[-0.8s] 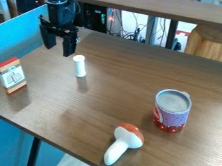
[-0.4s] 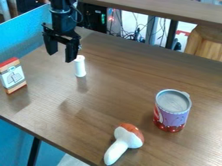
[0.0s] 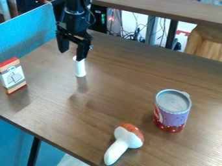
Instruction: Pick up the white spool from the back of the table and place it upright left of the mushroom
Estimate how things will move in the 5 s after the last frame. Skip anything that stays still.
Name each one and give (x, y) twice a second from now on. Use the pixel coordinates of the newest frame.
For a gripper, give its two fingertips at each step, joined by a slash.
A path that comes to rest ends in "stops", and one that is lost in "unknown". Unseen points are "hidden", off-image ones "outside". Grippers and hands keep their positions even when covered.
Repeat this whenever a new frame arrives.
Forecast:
white spool: (80, 66) (80, 66) (80, 66) (82, 66) (82, 71) (78, 83) (64, 93) (66, 108) (69, 116) (71, 118) (71, 118)
black robot gripper: (64, 51)/(80, 60) (66, 54)/(81, 62) (67, 55)/(82, 64) (71, 59)/(83, 65) (73, 66)/(83, 71) (69, 77)/(79, 83) (55, 86)/(65, 94) (58, 100)/(67, 111) (60, 108)/(69, 120) (62, 111)/(72, 125) (75, 84)/(88, 97)

